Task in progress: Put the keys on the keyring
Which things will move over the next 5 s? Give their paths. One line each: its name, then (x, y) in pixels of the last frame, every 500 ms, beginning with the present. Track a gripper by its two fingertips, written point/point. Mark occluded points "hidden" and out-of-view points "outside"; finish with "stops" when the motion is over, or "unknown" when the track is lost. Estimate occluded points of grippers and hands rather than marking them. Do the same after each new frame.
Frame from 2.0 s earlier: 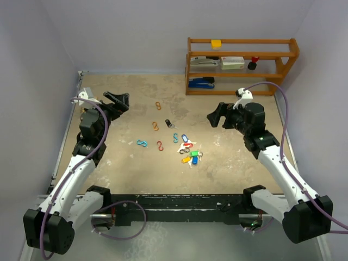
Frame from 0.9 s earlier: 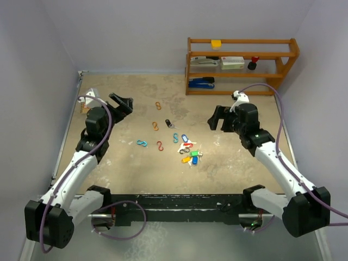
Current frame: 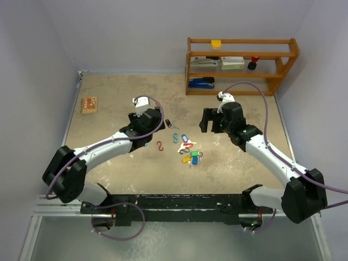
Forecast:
robot's left gripper: (142, 123)/(159, 120) (145, 123)/(160, 119) (146, 126)/(159, 122) (148, 127)/(160, 124) (149, 126)/(159, 125) (152, 125)/(157, 124) (154, 124)/(155, 124) (152, 116)/(153, 116) (148, 113)/(149, 113) (154, 123)/(155, 123) (165, 124)/(166, 123)
robot's right gripper: (200, 124)/(218, 123) (202, 124)/(219, 122) (204, 121)/(222, 120) (204, 121)/(222, 120) (204, 122)/(222, 120) (204, 122)/(222, 120) (202, 123)/(220, 122) (183, 125)/(198, 121) (176, 123)/(187, 120) (184, 119)/(200, 117) (193, 116)/(212, 115)

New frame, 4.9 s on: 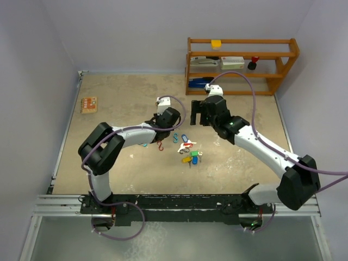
robot's left gripper: (165, 123)/(165, 123) (166, 121)/(167, 121) (166, 123)/(166, 123) (165, 124)/(166, 124) (167, 123)/(167, 123) (166, 124)/(167, 123) (165, 123)/(166, 123) (164, 122)/(165, 122) (162, 110)/(163, 109) (166, 96)/(167, 96) (174, 98)/(175, 98)
robot's right gripper: (192, 116)/(211, 115) (198, 114)/(218, 114) (200, 114)/(219, 114) (200, 114)/(220, 114) (201, 114)/(220, 114) (201, 114)/(220, 114) (201, 114)/(221, 114) (201, 114)/(220, 114) (201, 115)/(221, 115) (204, 113)/(224, 114) (207, 114)/(226, 115)

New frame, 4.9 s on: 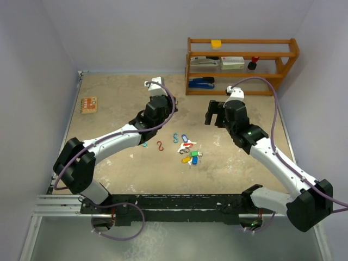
orange S-shaped carabiner: (176, 102) (180, 101) (190, 117) (195, 116) stops
robot's left gripper: (174, 98)/(174, 98) (178, 100)/(180, 100) (187, 102)/(190, 102) (187, 103)/(195, 102) (161, 110)/(175, 106) (151, 123)/(164, 120) (155, 135)/(168, 133) (154, 142)/(166, 141) (155, 145)/(166, 144) (157, 145)/(164, 144) (160, 143)/(161, 143)
robot's right gripper: (207, 114)/(226, 115) (212, 111)/(232, 113) (217, 111)/(236, 114) (219, 111)/(239, 114) (205, 120)/(223, 120) (197, 123)/(215, 122) stops

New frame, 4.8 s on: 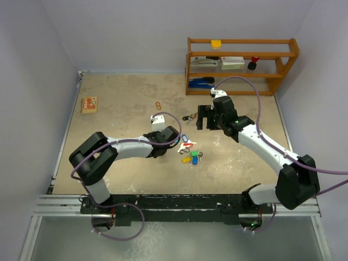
robot's left gripper: (160, 144)/(161, 143) (160, 143)/(161, 143) (172, 132)/(173, 132) (182, 132)/(183, 132) (187, 134)/(188, 134) (185, 136)/(186, 136) stops
robot's right gripper: (197, 123)/(215, 122) (197, 123)/(215, 122) (199, 122)/(217, 121) (217, 113)/(237, 117) (219, 113)/(239, 117) stops

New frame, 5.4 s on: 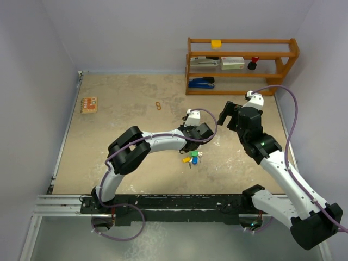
red S-shaped carabiner: hidden hidden hidden hidden hidden hidden hidden (190, 110) (196, 113) (207, 110) (211, 108)
key with blue tag: hidden hidden hidden hidden hidden hidden hidden (190, 120) (196, 122) (205, 117) (209, 116)
robot's left gripper: (184, 136)/(185, 136) (183, 136)/(184, 136) (183, 136)/(184, 136) (181, 133)/(182, 133) (178, 131)/(179, 132) (174, 120)/(175, 120) (183, 111)/(184, 111) (190, 109)/(190, 109) (196, 112)/(197, 112) (207, 108)/(208, 108) (210, 107)/(211, 107)
robot's right gripper: (221, 114)/(241, 118) (221, 114)/(241, 119) (222, 114)/(241, 119) (222, 114)/(241, 119) (222, 114)/(241, 119) (222, 114)/(241, 119) (224, 112)/(243, 118) (226, 112)/(245, 118) (227, 112)/(247, 118) (229, 113)/(248, 119) (230, 113)/(250, 120)

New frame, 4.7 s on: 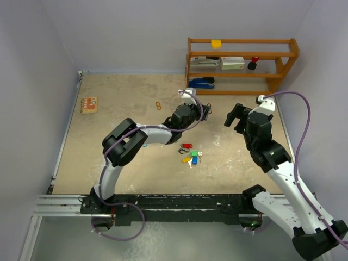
red S-shaped carabiner: (209, 109) (212, 108) (217, 118) (219, 122) stops
key with blue tag: (207, 116) (210, 115) (212, 120) stops
robot's left gripper: (209, 107)/(210, 107) (211, 107)/(213, 107) (211, 106)/(215, 106) (200, 108)/(207, 108) (167, 109)/(177, 106) (163, 128)/(173, 127) (168, 134)/(179, 133) (169, 136)/(179, 136) (170, 136)/(179, 136) (171, 136)/(179, 136) (174, 136)/(175, 136)
robot's right gripper: (229, 114)/(249, 120) (230, 113)/(250, 120) (230, 113)/(250, 120) (230, 114)/(250, 120) (216, 116)/(236, 119) stops

